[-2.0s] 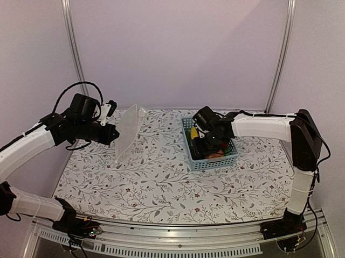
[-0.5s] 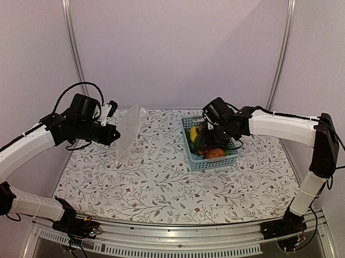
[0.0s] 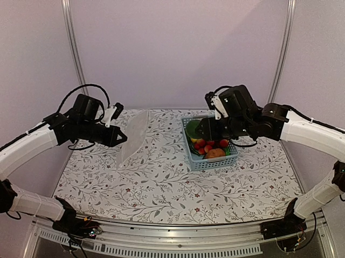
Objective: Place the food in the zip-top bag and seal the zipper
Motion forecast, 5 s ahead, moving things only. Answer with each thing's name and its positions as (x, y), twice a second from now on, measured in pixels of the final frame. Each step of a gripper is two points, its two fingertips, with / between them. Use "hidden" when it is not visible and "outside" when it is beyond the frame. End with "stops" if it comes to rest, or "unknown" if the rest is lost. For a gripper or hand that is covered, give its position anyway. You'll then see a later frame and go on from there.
clear zip-top bag: (133, 138) (136, 142) (139, 144) (139, 148) (141, 153) (142, 159) (141, 159) (140, 156) stops
green avocado: (195, 129) (160, 130) (144, 133) (154, 141) (152, 141) (147, 152) (138, 167) (138, 165) stops
robot's left gripper: (126, 139)/(126, 139) (131, 143)/(131, 143) (133, 144)/(133, 144) (136, 145)/(136, 145) (141, 147)/(141, 147) (142, 146)/(142, 146) (142, 145)/(142, 145) (135, 145)/(135, 145) (133, 144)/(133, 144) stops
robot's right gripper: (197, 132)/(208, 131) (166, 132)/(176, 130) (146, 137)/(156, 134) (155, 144)/(166, 140) (147, 142)/(158, 138) (148, 144)/(161, 141) (147, 145)/(162, 141) (148, 137)/(164, 132) (183, 127)/(203, 124) (210, 136)/(229, 136) (218, 141)/(232, 142)

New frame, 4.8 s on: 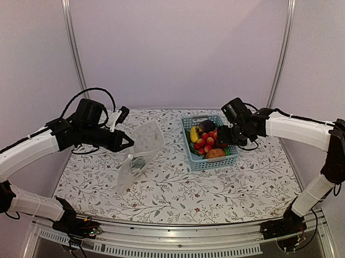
clear zip-top bag: (140, 153) (140, 153) (140, 153) (140, 153) (140, 153) (140, 154) (141, 155) (141, 157) (141, 157) (139, 160) (137, 163)
bunch of red fruit: (209, 143) (209, 143) (208, 142) (211, 138) (215, 132) (208, 127) (179, 124) (155, 124) (149, 136) (147, 150) (145, 163)
robot's right gripper: (217, 139)/(233, 140) (219, 145)/(231, 146) (218, 145)/(226, 146) (216, 134)/(224, 135) (219, 122)/(227, 123) (216, 104)/(224, 105) (186, 84)/(195, 84) (152, 100)/(161, 99) (138, 114)/(147, 113) (140, 139)/(148, 137) (139, 151)/(147, 148)

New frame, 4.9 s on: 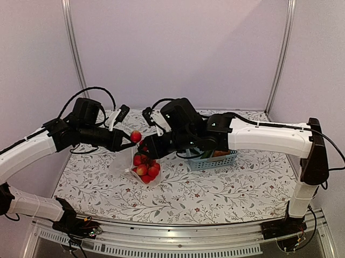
clear zip-top bag: (137, 163) (135, 163) (133, 163) (131, 162) (134, 162) (140, 163) (145, 162) (142, 162) (140, 161) (140, 159) (143, 158)
bunch of red fruit: (146, 163) (144, 165) (142, 168) (137, 170) (139, 169) (144, 169) (147, 171) (143, 170) stops
robot's left gripper: (135, 143)/(135, 143) (135, 143)/(135, 143) (136, 143)/(136, 143) (136, 144)/(136, 144) (136, 144)/(136, 144) (139, 145)/(139, 145) (139, 142)/(139, 142) (135, 140)/(135, 140) (135, 140)/(135, 140) (134, 139)/(134, 139) (129, 133)/(129, 133)
robot's right gripper: (139, 151)/(147, 148) (147, 157)/(156, 154) (141, 159)/(149, 155) (138, 164)/(147, 161) (138, 164)/(149, 159) (143, 163)/(161, 157) (148, 161)/(169, 154) (151, 160)/(169, 157) (148, 173)/(159, 172) (153, 166)/(153, 166) (162, 130)/(162, 130)

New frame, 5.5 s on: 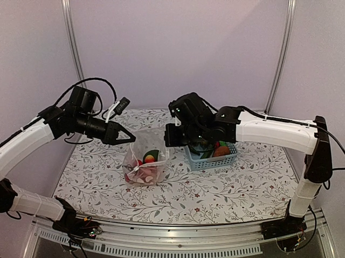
brown potato: (221, 152) (221, 152) (221, 152) (221, 152) (221, 152) (219, 153) (218, 153) (217, 153) (217, 145) (200, 138) (167, 138)
robot's right gripper: (166, 138)/(166, 138) (164, 141)/(168, 141) (167, 130)/(182, 129) (202, 134)/(217, 133) (212, 149)/(230, 149) (213, 151)/(230, 152) (209, 152)/(225, 152) (211, 152)/(225, 153) (213, 144)/(227, 146) (200, 130)/(212, 132) (150, 131)/(162, 129)

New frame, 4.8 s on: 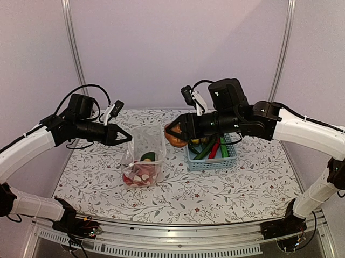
brown potato: (176, 135) (153, 143) (150, 152) (149, 155) (146, 155) stops
robot's right gripper: (168, 130)/(179, 129) (142, 139)/(155, 137) (139, 150)/(153, 145) (144, 153)/(162, 146) (142, 154)/(159, 146) (134, 140)/(150, 134) (181, 127)/(198, 126) (205, 136)/(220, 136) (204, 135)/(219, 137) stops

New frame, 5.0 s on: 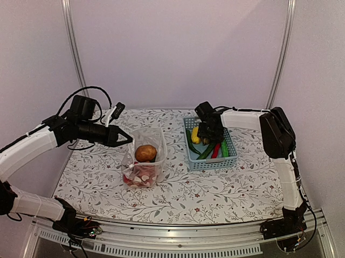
purple eggplant: (208, 132) (210, 128) (205, 116) (180, 114) (152, 130) (146, 141) (148, 146) (151, 149) (150, 149) (146, 146) (147, 150)
robot's right gripper: (204, 133)/(217, 137) (205, 133)/(217, 136) (203, 112)/(216, 113) (175, 124)/(188, 120) (142, 151)/(155, 141) (144, 154)/(157, 144) (148, 162)/(161, 153) (144, 157)/(159, 150) (144, 151)/(162, 151) (136, 148)/(155, 150) (139, 145)/(159, 144)

